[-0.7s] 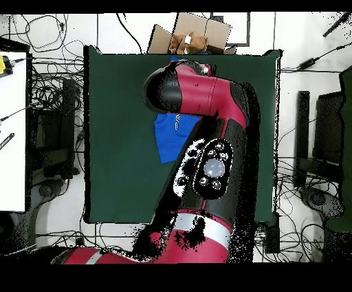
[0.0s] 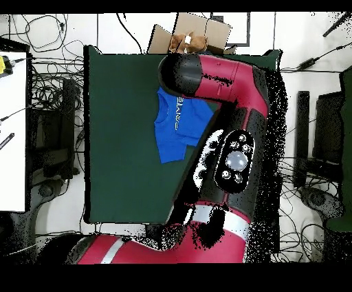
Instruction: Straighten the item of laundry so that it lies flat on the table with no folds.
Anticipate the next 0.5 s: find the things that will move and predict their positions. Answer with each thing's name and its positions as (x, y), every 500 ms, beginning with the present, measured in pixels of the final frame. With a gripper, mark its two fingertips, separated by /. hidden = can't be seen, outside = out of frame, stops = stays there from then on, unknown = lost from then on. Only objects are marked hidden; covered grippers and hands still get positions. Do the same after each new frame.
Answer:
gripper: (204, 66)/(217, 68) (199, 55)/(211, 56)

